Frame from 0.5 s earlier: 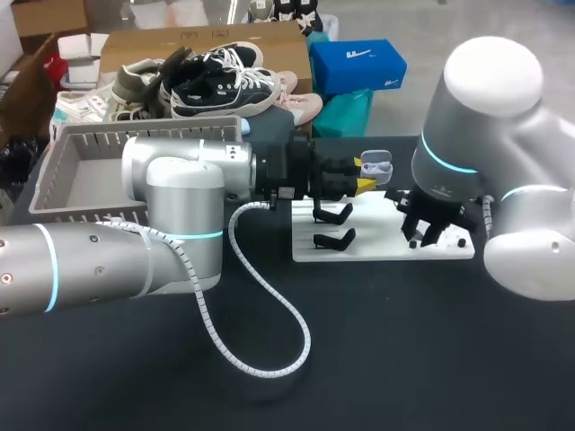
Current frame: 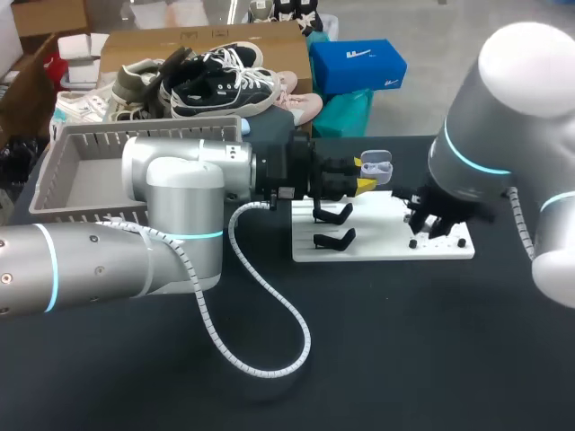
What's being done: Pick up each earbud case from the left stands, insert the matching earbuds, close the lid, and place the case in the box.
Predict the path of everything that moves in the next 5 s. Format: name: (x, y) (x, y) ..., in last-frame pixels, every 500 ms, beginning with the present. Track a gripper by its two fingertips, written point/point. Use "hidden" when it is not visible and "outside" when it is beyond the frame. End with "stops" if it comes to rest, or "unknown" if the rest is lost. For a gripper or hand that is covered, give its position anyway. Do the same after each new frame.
small earbud: (425, 229) (407, 203) (390, 177) (378, 165) (370, 162) (368, 165) (367, 168) stops
robot's right gripper: (421, 232)/(430, 234) (409, 221)/(419, 220) (395, 176)/(403, 172) (377, 159)/(384, 155) (372, 158)/(379, 154) (371, 162)/(378, 158) (369, 165)/(375, 161) stops

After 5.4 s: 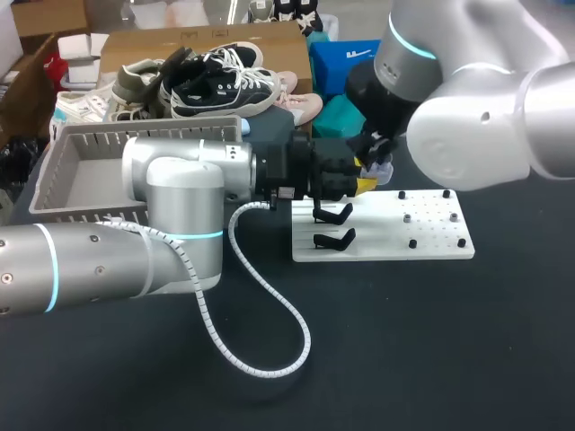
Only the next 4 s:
lavender earbud case: (376, 168) (376, 168) (376, 168) (376, 168) (376, 169) (350, 163) (323, 157) (269, 154) (198, 154)
robot's left gripper: (373, 170)/(375, 181) (373, 170)/(375, 181) (373, 170)/(375, 181) (373, 170)/(375, 181) (373, 170)/(375, 182) (373, 169)/(374, 181) (339, 150)/(341, 163) (266, 156)/(269, 168) (190, 154)/(195, 165)
robot's right gripper: (366, 165)/(376, 160) (365, 158)/(376, 152) (375, 136)/(389, 130) (378, 143)/(391, 138) (378, 148)/(390, 144) (383, 149)/(396, 144) (410, 156)/(425, 153) (408, 159)/(424, 157) (404, 162)/(421, 160)

